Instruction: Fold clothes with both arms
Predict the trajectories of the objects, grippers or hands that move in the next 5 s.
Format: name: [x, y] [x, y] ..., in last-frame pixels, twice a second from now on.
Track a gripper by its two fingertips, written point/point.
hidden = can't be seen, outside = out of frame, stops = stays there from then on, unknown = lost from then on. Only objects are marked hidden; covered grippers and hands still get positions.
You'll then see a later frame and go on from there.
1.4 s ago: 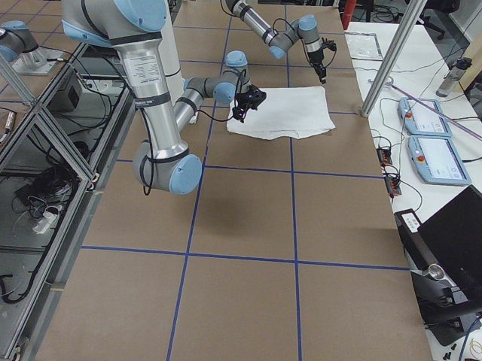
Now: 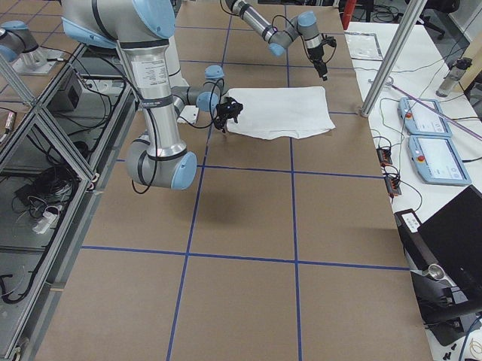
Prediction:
robot's left gripper: [322, 78]/[325, 81] [321, 77]/[325, 80] [320, 76]/[324, 80] [318, 76]/[322, 79] [294, 75]/[298, 77] [253, 76]/[257, 77] [228, 84]/[232, 87] [227, 87]/[230, 90] stops
robot's right gripper: [236, 124]/[225, 132] [237, 122]/[226, 130] [236, 125]/[231, 128] [234, 123]/[233, 124] [232, 119]/[231, 119] [229, 116]/[228, 117] stops

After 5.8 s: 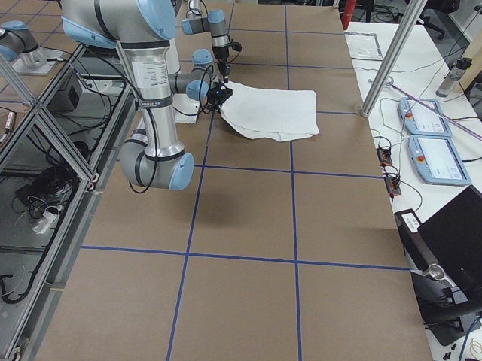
white cloth: [270, 112] [272, 112] [273, 113] [277, 113] [281, 113] stops
robot's left gripper: [227, 83]/[227, 83] [223, 66]/[223, 66] [252, 68]/[252, 68] [282, 74]/[282, 74] [295, 78]/[295, 78] [304, 74]/[308, 76] [304, 66]/[307, 69] [305, 41]/[302, 47] [300, 14]/[295, 20] outside outside
robot's right gripper: [221, 112]/[220, 112] [220, 101]/[219, 102] [250, 97]/[249, 98] [277, 104]/[276, 105] [297, 109]/[296, 110] [319, 122]/[312, 130] [333, 138]/[326, 153] [323, 179]/[321, 200] [288, 236]/[292, 261] [277, 238]/[282, 264] [278, 227]/[282, 252]

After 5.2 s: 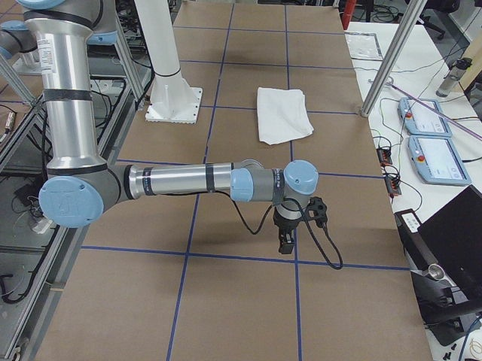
robot's right gripper: [278, 225]/[282, 250] [273, 222]/[276, 247] stops

